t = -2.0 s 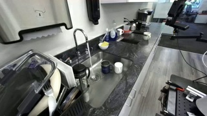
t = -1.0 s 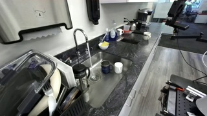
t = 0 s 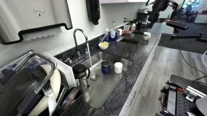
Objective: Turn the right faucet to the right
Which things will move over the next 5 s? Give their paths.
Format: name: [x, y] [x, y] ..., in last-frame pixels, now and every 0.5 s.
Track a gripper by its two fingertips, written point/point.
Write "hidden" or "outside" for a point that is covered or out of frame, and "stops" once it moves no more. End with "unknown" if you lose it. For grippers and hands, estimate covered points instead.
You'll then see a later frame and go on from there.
gripper: [150, 28]/[147, 28] [134, 28]/[131, 27] [131, 29]/[128, 28] [124, 35]/[118, 36] [114, 38]/[108, 37] [111, 37]/[105, 35] [108, 41]/[103, 39] [105, 45]/[100, 43] [101, 44]/[96, 42] [99, 47]/[93, 45] [97, 47]/[93, 47]

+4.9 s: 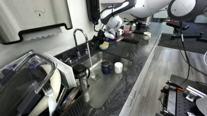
gripper: [98, 47]/[93, 46] [95, 48]/[91, 47] [95, 48]/[89, 47] [98, 48]/[92, 48] [102, 44]/[96, 47] [105, 41]/[100, 44] [104, 41]/[99, 42] [108, 34]/[103, 34] [108, 28]/[103, 27] [107, 30]/[102, 31] [104, 40]/[99, 41]

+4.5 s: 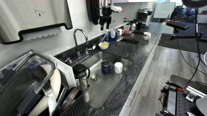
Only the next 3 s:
gripper: [107, 29]/[102, 30] [104, 40]/[99, 41] [105, 40]/[100, 43] [103, 46]/[98, 50] [102, 45]/[97, 48] [101, 43]/[95, 46] [99, 44]/[93, 47]

